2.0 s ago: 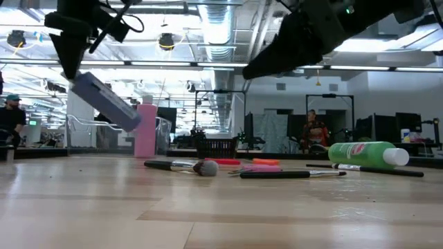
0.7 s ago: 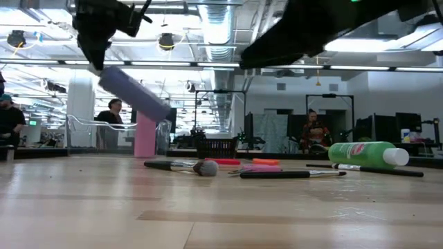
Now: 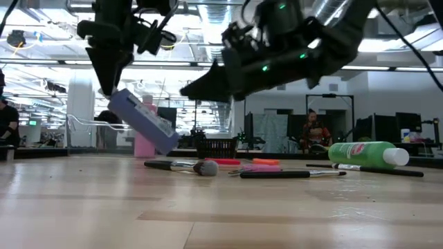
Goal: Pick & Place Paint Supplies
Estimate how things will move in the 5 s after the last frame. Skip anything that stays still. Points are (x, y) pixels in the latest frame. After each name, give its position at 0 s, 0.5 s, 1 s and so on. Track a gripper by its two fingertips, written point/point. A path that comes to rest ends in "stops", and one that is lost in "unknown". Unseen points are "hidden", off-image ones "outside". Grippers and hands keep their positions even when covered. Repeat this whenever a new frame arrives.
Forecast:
purple paint bottle: (141, 120) (151, 115) (161, 113) (171, 112) (173, 108) (174, 78) (174, 61) stops
robot's left gripper: (111, 95)/(108, 95) (120, 94)/(117, 93) (128, 92)/(125, 92) (143, 89)/(140, 88) (165, 57)/(159, 51) outside (158, 17)/(152, 3) (169, 21)/(162, 7) (172, 11)/(169, 3) (173, 16)/(167, 3) (174, 20)/(170, 10)
robot's right gripper: (179, 93)/(187, 97) (166, 102)/(174, 103) (167, 111)/(174, 111) (172, 120)/(177, 119) (171, 117)/(174, 118) (170, 77)/(172, 81) (170, 66)/(172, 71) stops

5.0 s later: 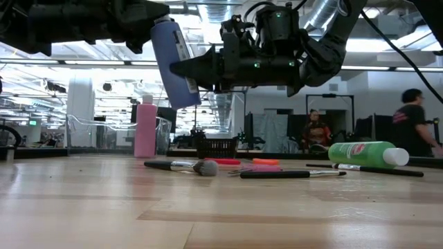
purple paint bottle: (174, 62) (174, 62) (170, 62) (155, 68) (140, 75) (127, 87) (117, 107) (112, 118) (109, 122) (107, 127) (107, 127)
robot's left gripper: (174, 20)/(170, 10) (175, 23)/(173, 17) (174, 21)/(173, 16) (157, 28)/(160, 26) (149, 45)/(153, 45) (135, 54)/(141, 55) (122, 80)/(128, 80) (113, 98)/(119, 98) (111, 101)/(117, 101) stops
robot's right gripper: (171, 67)/(172, 71) (171, 66)/(172, 71) (171, 74)/(173, 85) (190, 43)/(187, 56) (266, 28)/(257, 41) (289, 34)/(280, 47) (286, 36)/(278, 48) stops

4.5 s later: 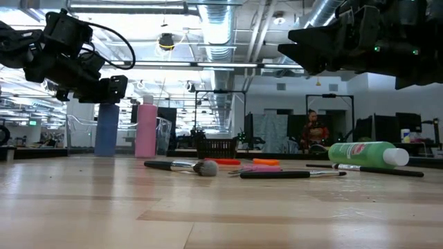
robot's left gripper: (111, 103)/(117, 102) (110, 102)/(119, 102) (110, 99)/(121, 98) (116, 92)/(127, 91) (114, 91)/(127, 92) (113, 87)/(130, 90) (117, 73)/(134, 74) (148, 43)/(159, 39) (162, 34)/(157, 19) (156, 22)/(148, 4) (133, 27)/(120, 8)
robot's right gripper: (286, 36)/(278, 48) (286, 36)/(277, 48) (286, 36)/(277, 49) (286, 38)/(277, 50) (286, 38)/(277, 50) (286, 38)/(277, 50) (285, 39)/(277, 50) (284, 41)/(276, 52) (278, 26)/(268, 42) (234, 18)/(227, 36) outside/(269, 16)

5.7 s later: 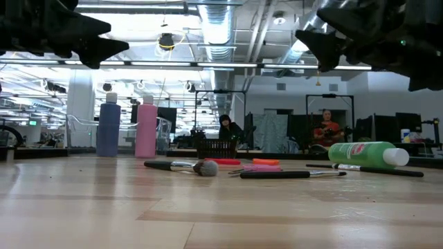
robot's left gripper: (127, 44)/(112, 28) (128, 38)/(110, 19) (128, 28)/(110, 8) (127, 33)/(110, 11) (128, 42)/(112, 22) (133, 48)/(118, 31) (137, 39)/(124, 24) (137, 33)/(123, 18) (136, 32)/(122, 17) (136, 33)/(122, 18) (136, 35)/(121, 21)
robot's right gripper: (314, 15)/(296, 35) (335, 15)/(314, 35) outside/(332, 7) outside (386, 8)/(360, 29) (378, 17)/(356, 38) (351, 34)/(340, 52) (320, 17)/(309, 35) (294, 38)/(288, 54) (286, 77)/(284, 86) (288, 91)/(289, 98)

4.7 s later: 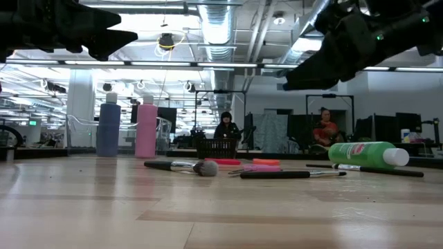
green paint bottle: (367, 155) (367, 155) (367, 155) (367, 155) (367, 155) (367, 155) (367, 155) (367, 155) (369, 155) (353, 155) (307, 146)
robot's right gripper: (285, 80)/(284, 89) (290, 95)/(291, 102) (292, 103)/(295, 109) (293, 104)/(295, 110) (298, 103)/(305, 108) (323, 139)/(334, 137) (336, 130)/(348, 126) (353, 135)/(367, 130) (358, 156)/(372, 152) (319, 158)/(330, 158) (275, 166)/(282, 165)

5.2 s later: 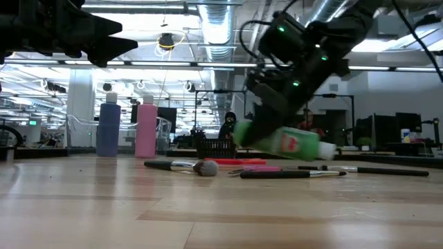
green paint bottle: (282, 140) (229, 142) (228, 147) (228, 152) (228, 152) (229, 152) (229, 152) (227, 152) (211, 108) (185, 61) (170, 46)
large fluffy brush: (183, 167) (183, 167) (169, 167) (155, 168) stops
black brush with silver ferrule: (292, 174) (295, 176) (304, 176) (313, 176) stops
pink scissors: (257, 169) (239, 171) (238, 173) stops
robot's left gripper: (137, 43)/(123, 28) (136, 46)/(123, 31) (136, 54)/(123, 40) (153, 73)/(142, 63) (186, 97)/(180, 96) (207, 119)/(203, 122) (200, 150)/(194, 159) (199, 159)/(196, 164) (187, 128)/(187, 130) (164, 69)/(163, 62) (156, 71)/(154, 64)
robot's right gripper: (241, 146)/(247, 148) (185, 136)/(194, 137) (158, 86)/(169, 93) (151, 15)/(159, 33) (242, 1)/(237, 24) (276, 20)/(267, 40) (276, 24)/(267, 43) (276, 27)/(267, 46) (279, 21)/(268, 41) (271, 6)/(263, 28) (217, 11)/(215, 31)

